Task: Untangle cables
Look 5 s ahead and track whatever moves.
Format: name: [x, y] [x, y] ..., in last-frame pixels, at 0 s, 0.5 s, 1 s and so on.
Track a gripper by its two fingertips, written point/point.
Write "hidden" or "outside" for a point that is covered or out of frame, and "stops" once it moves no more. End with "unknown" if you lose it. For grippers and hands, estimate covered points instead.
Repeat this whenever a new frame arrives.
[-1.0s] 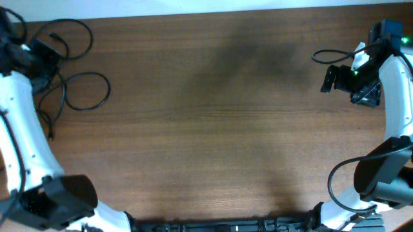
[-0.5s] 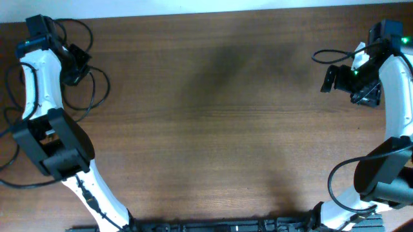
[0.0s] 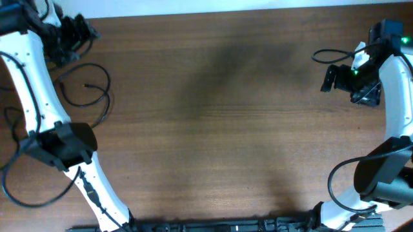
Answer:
robot's left gripper: [79, 58]/[100, 37] [126, 76]/[167, 73] [129, 93]/[167, 90] [129, 94]/[167, 90] [129, 94]/[167, 90] [129, 94]/[167, 90] [129, 94]/[167, 90] [129, 94]/[167, 90] [129, 94]/[167, 90] [132, 96]/[169, 92] [114, 148]/[147, 141]
robot's right gripper: [322, 90]/[353, 101] [312, 84]/[340, 97] [295, 144]/[331, 140] [302, 167]/[338, 161] [302, 167]/[338, 161] [306, 178]/[342, 169] [286, 138]/[319, 128] [282, 132]/[314, 123] [285, 131]/[318, 123] stops

